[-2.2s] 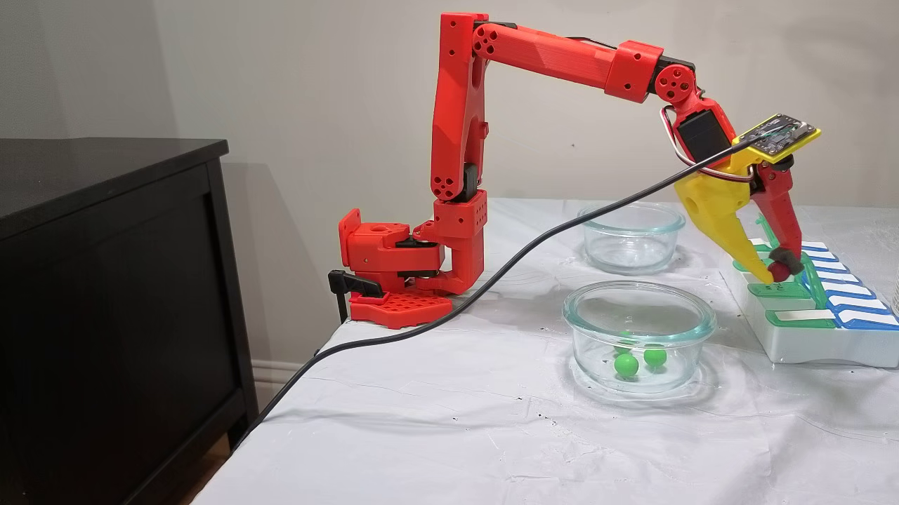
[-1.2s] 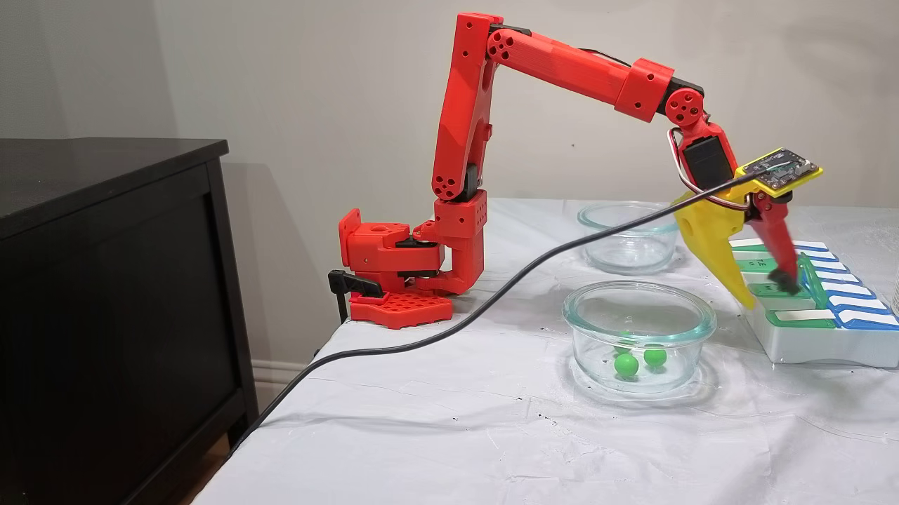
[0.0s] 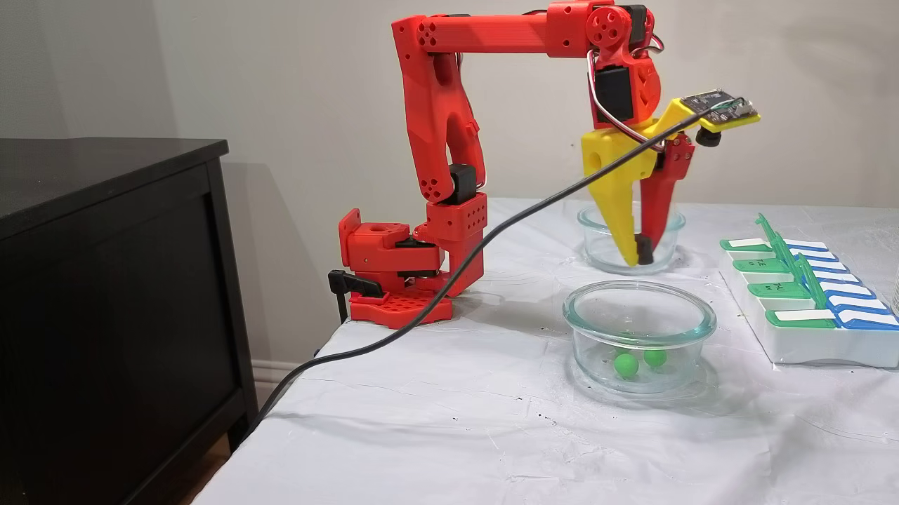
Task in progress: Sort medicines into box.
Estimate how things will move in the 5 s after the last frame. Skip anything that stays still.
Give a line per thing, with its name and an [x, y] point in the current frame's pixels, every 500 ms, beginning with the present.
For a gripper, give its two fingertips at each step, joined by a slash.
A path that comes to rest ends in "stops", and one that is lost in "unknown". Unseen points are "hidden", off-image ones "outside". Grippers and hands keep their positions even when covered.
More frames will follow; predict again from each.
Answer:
green ball: [622, 345] [622, 345] [622, 345] [622, 345] [622, 345] [622, 345] [622, 345] [622, 345] [622, 345] [615, 346] [627, 297]
yellow and red gripper: [632, 264]/[645, 260] [616, 284]/[637, 278] [600, 303]/[630, 296] [598, 318]/[631, 309] [604, 328]/[634, 320] [605, 341]/[634, 331] [597, 351]/[625, 338] [598, 355]/[627, 342] [604, 358]/[631, 345] [601, 358]/[624, 345] [616, 311]/[638, 299]

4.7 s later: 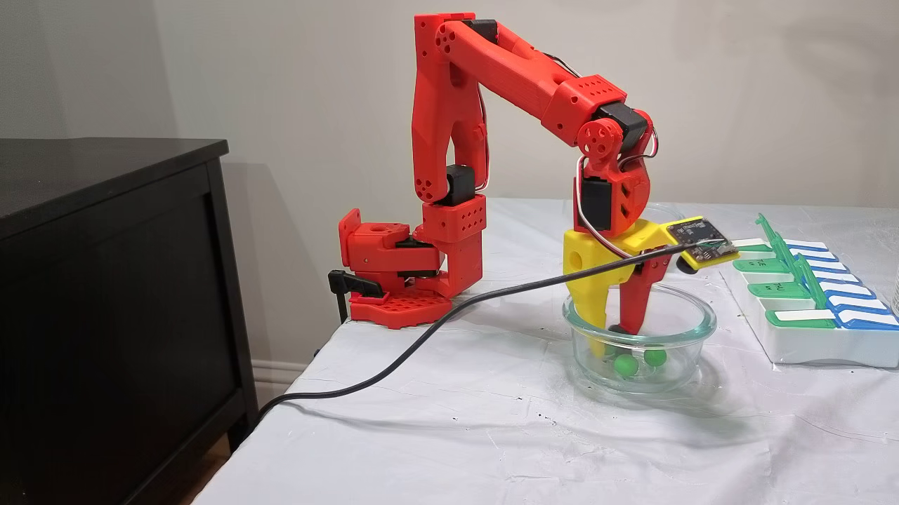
green ball: [612, 346] [641, 264] [701, 219] [717, 229] [725, 238] [736, 242] [744, 241] hidden hidden hidden hidden
yellow and red gripper: [600, 358]/[621, 345] [631, 279]/[653, 268] [692, 233]/[713, 218] [709, 242]/[728, 229] [718, 250]/[737, 237] [730, 256]/[748, 241] [738, 257]/[759, 238] [723, 251]/[745, 233] [686, 249]/[703, 240] [649, 267]/[663, 261] [637, 298]/[661, 291]

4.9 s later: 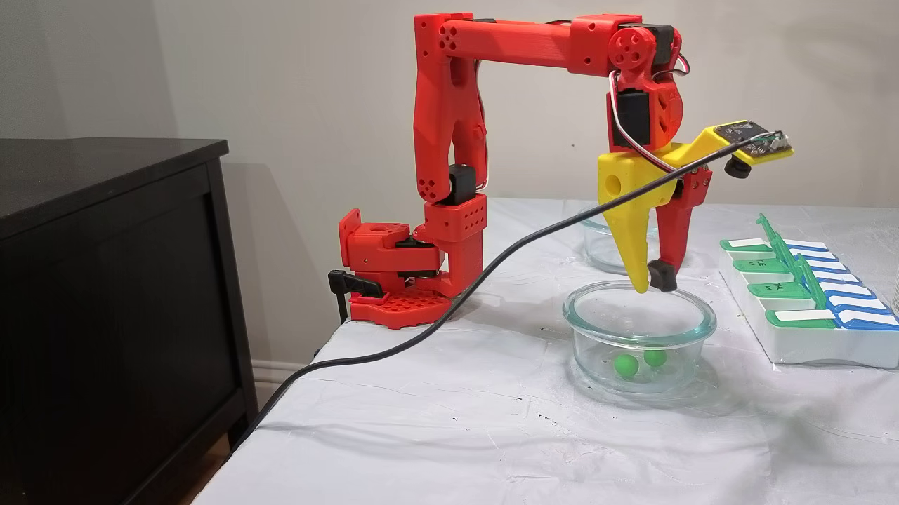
green ball: [655, 356] [655, 356] [655, 356] [655, 356] [655, 356] [655, 356] [656, 356] [656, 357] [656, 358] [663, 289] [705, 218]
yellow and red gripper: [642, 292]/[664, 285] [615, 324]/[648, 314] [625, 331]/[659, 320] [636, 338]/[670, 327] [640, 345]/[673, 333] [638, 350]/[670, 338] [639, 361]/[670, 350] [641, 367]/[671, 354] [645, 369]/[669, 356] [653, 303]/[675, 288] [697, 234]/[716, 214]

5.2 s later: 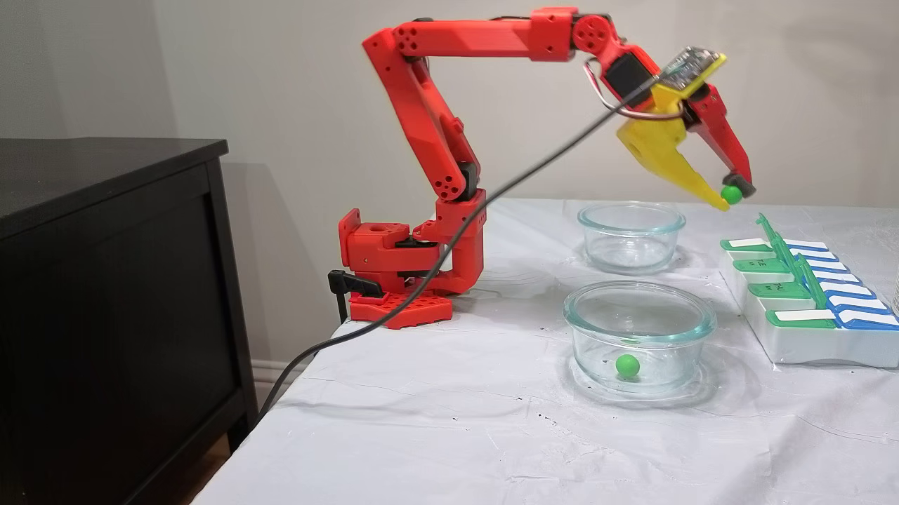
green ball: [730, 194] [748, 214] [765, 231] [766, 221] [748, 229] [731, 251] [751, 250] [760, 252] hidden hidden hidden
yellow and red gripper: [725, 209]/[742, 188] [743, 228]/[759, 208] [760, 245]/[775, 225] [762, 235]/[777, 214] [742, 242]/[758, 223] [724, 264]/[741, 247] [744, 265]/[761, 246] [753, 266]/[770, 247] [748, 270]/[769, 248] [743, 275]/[768, 248] [692, 236]/[701, 226]

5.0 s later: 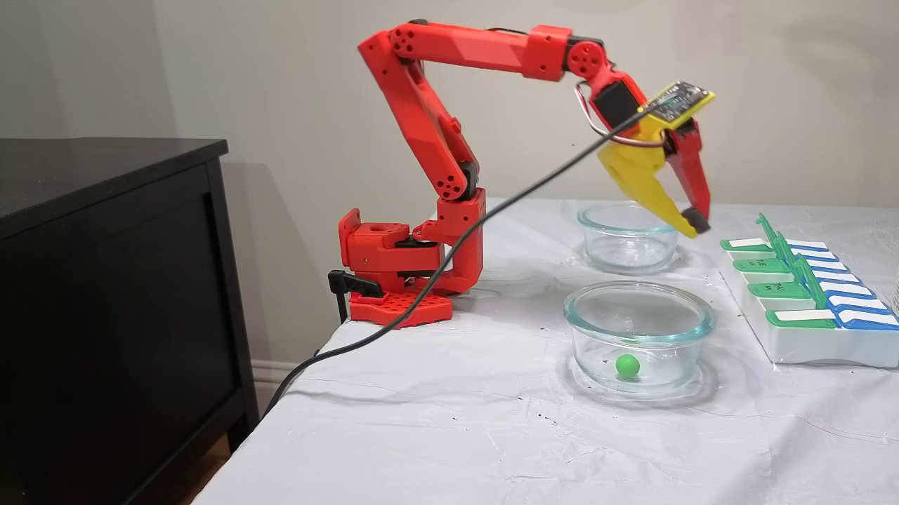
yellow and red gripper: [692, 236]/[701, 226] [621, 250]/[632, 241] [613, 302]/[631, 296] [617, 325]/[642, 316] [621, 340]/[652, 326] [618, 355]/[649, 336] [625, 360]/[653, 342] [623, 365]/[651, 347] [621, 369]/[649, 352] [620, 374]/[647, 357] [622, 377]/[646, 362]

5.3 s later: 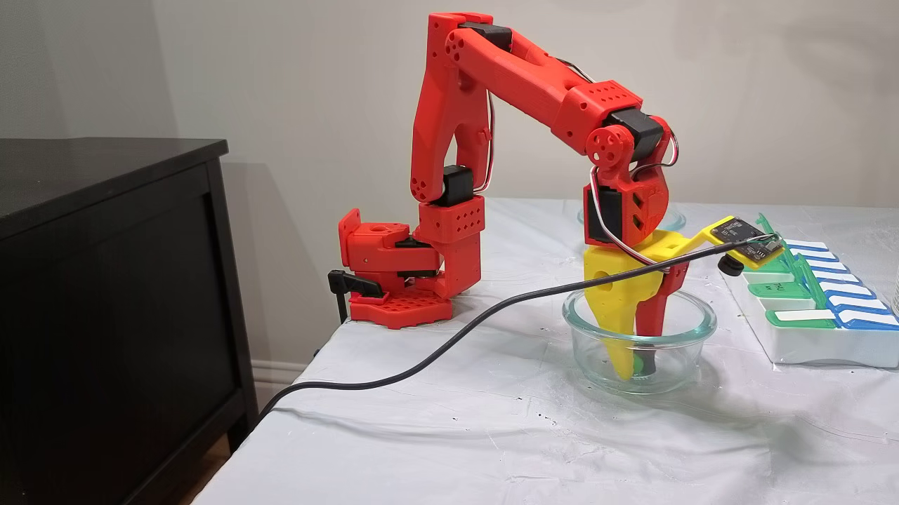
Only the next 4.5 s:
green ball: [632, 365] [615, 352] [691, 250] [733, 258] [763, 274] [770, 278] [770, 283] hidden hidden hidden
yellow and red gripper: [624, 379]/[645, 365] [605, 366]/[627, 352] [685, 266]/[704, 246] [728, 274]/[746, 254] [756, 290]/[775, 270] [763, 293]/[782, 274] [765, 299]/[784, 279] [768, 300]/[794, 276] [771, 302]/[803, 273] [774, 303]/[811, 271]

